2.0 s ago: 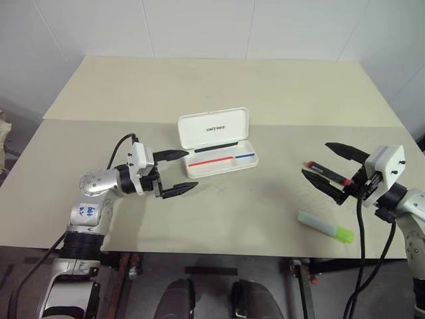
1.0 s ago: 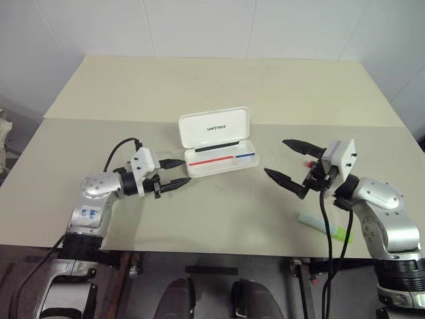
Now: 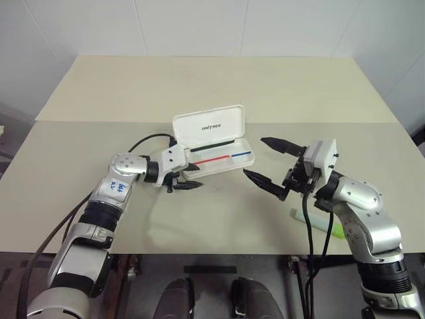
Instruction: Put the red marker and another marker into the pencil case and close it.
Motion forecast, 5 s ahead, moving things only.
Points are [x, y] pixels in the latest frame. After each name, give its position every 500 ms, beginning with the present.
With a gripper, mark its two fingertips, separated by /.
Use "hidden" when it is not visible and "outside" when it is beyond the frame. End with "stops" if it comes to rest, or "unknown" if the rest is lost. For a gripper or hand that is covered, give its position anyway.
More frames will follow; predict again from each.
white pencil case: [213, 142] [211, 142] [215, 142] [224, 169] stops
left gripper: [200, 169]/[203, 184] [201, 170]/[202, 180] [201, 170]/[203, 176] [196, 195]/[196, 201] [202, 195]/[202, 209] [209, 195]/[210, 217] [212, 197]/[212, 227] [201, 178]/[201, 209] [190, 159]/[190, 192] [189, 143]/[191, 179] [190, 132]/[192, 170]
right gripper: [260, 139]/[243, 169] [260, 124]/[242, 158] [267, 132]/[253, 167] [280, 161]/[270, 190] [282, 164]/[271, 194] [279, 164]/[269, 195] [276, 165]/[266, 196] [301, 162]/[291, 189] [326, 159]/[315, 183] [331, 165]/[320, 185] [325, 159]/[312, 176]

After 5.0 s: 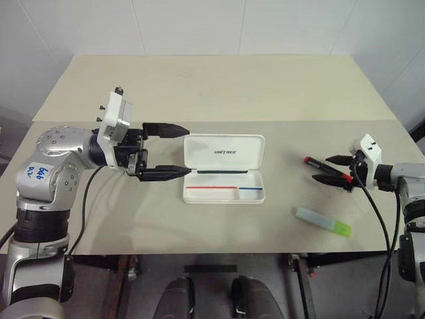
red and black marker: [329, 170] [327, 171] [313, 171] [298, 163] [234, 183] [216, 169] [219, 175] [221, 180] stops
left gripper: [190, 132]/[192, 170] [187, 127]/[189, 165] [190, 130]/[191, 169] [183, 134]/[187, 169] [171, 150]/[176, 183] [163, 160]/[167, 193] [165, 159]/[169, 192] [168, 158]/[172, 190] [192, 164]/[193, 198] [209, 175]/[207, 210] [208, 175]/[205, 211]
right gripper: [325, 159]/[312, 176] [330, 166]/[321, 176] [315, 169]/[310, 175] [301, 160]/[297, 169] [236, 178]/[235, 189] [217, 163]/[216, 173] [216, 160]/[215, 179] [213, 151]/[211, 183] [278, 171]/[274, 201] [328, 209]/[319, 236] [333, 209]/[323, 234]

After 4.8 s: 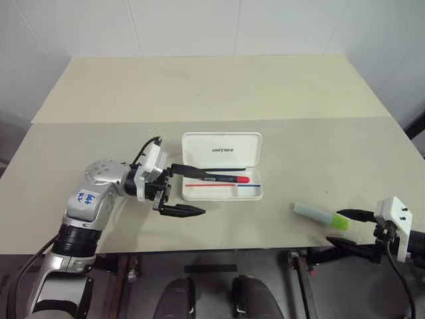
green highlighter: [321, 217] [317, 215] [304, 200] [262, 184] [218, 185] [206, 190] [207, 192] [209, 191] [211, 191] [213, 191] [215, 191]
small grey and white eraser: hidden hidden hidden hidden hidden hidden hidden [121, 171] [124, 169] [127, 168] [131, 167]
left gripper: [208, 175]/[206, 211] [208, 175]/[204, 211] [204, 171]/[201, 207] [183, 169]/[184, 204] [164, 170]/[167, 203] [160, 170]/[165, 202] [160, 166]/[168, 198] [145, 156]/[167, 179] [126, 174]/[144, 169] [119, 177]/[137, 168] [122, 174]/[140, 167]
right gripper: [336, 212]/[326, 238] [329, 205]/[317, 228] [316, 198]/[307, 212] [274, 183]/[268, 196] [229, 179]/[226, 194] [214, 180]/[214, 200] [211, 173]/[214, 201] [218, 177]/[224, 212] [246, 168]/[248, 200] [258, 164]/[258, 195] [259, 164]/[258, 194]

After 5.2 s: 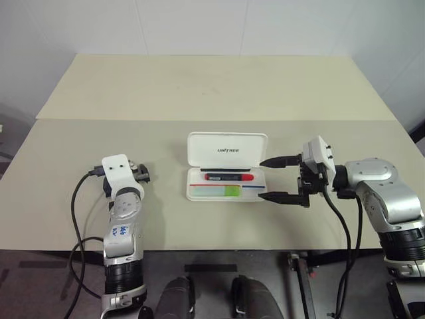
small grey and white eraser: [132, 166] [132, 165] [133, 155] [167, 111] [232, 175] [255, 189] [262, 192] [259, 191] [256, 193] stops
left gripper: [124, 173]/[141, 166] [126, 169]/[138, 166] [129, 159]/[137, 156] [161, 114]/[172, 116] [231, 171]/[234, 181] [254, 184]/[256, 194] [260, 187]/[262, 196] [259, 181]/[262, 196] [261, 171]/[263, 199] [238, 159]/[240, 189] [184, 152]/[188, 170]
right gripper: [259, 164]/[258, 195] [259, 166]/[257, 197] [260, 171]/[258, 202] [279, 167]/[275, 199] [296, 167]/[286, 198] [303, 172]/[290, 202] [306, 175]/[291, 205] [306, 176]/[291, 206] [305, 177]/[290, 207] [299, 171]/[284, 201] [297, 163]/[284, 194]

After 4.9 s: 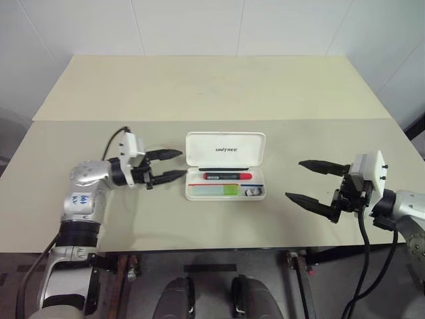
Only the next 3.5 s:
white pencil case: [225, 167] [225, 169] [226, 171] [226, 176] [227, 183] [227, 183] [224, 183] [223, 184]
left gripper: [183, 153]/[187, 172] [188, 147]/[191, 161] [194, 142]/[195, 149] [198, 143]/[199, 146] [218, 175]/[218, 177] [222, 177]/[223, 180] [180, 172]/[183, 176] [156, 162]/[169, 182]
right gripper: [298, 163]/[285, 193] [295, 164]/[283, 195] [291, 166]/[280, 197] [288, 168]/[278, 198] [288, 166]/[276, 196] [286, 163]/[273, 192] [286, 159]/[273, 188] [297, 157]/[282, 181]

